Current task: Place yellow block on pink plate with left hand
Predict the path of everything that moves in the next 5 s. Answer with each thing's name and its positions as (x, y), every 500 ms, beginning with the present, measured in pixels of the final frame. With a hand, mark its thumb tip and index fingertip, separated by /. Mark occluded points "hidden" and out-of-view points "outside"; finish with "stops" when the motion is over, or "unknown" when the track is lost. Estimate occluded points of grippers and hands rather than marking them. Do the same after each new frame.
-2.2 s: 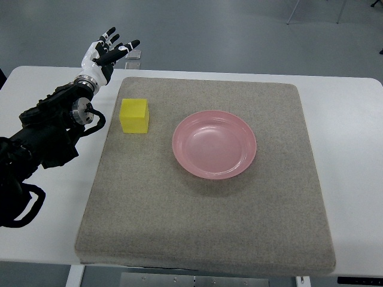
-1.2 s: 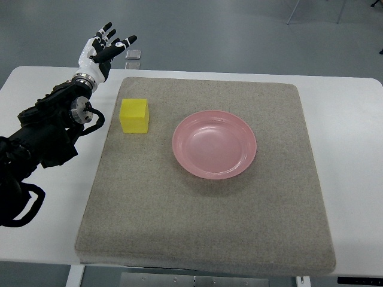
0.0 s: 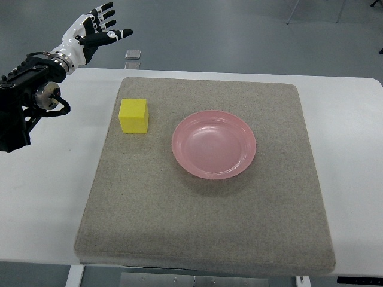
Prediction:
yellow block: (134, 116) (134, 116) (134, 116) (134, 116) (134, 116) (134, 116) (134, 117) (138, 107) (156, 96) (187, 107) (206, 129)
black and white robot hand: (132, 32)/(113, 4) (125, 78)/(131, 36) (111, 107)/(140, 69) (120, 119)/(149, 82) (124, 126)/(153, 90) (124, 129)/(152, 95) (128, 129)/(151, 103) (137, 116)/(154, 96) (157, 104)/(172, 85) (186, 116)/(204, 97) (203, 138)/(224, 120)

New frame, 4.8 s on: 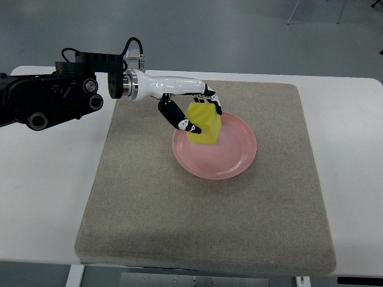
yellow block: (203, 123) (209, 135) (212, 141) stops
black and white robot hand: (200, 132)/(221, 114) (206, 144)/(226, 128) (206, 150)/(231, 129) (200, 153)/(238, 118) (177, 128)/(209, 91) (141, 99)/(161, 59) (128, 73)/(124, 29) (126, 57)/(110, 23) (126, 56)/(107, 39) (124, 50)/(106, 42) (125, 48)/(107, 40)

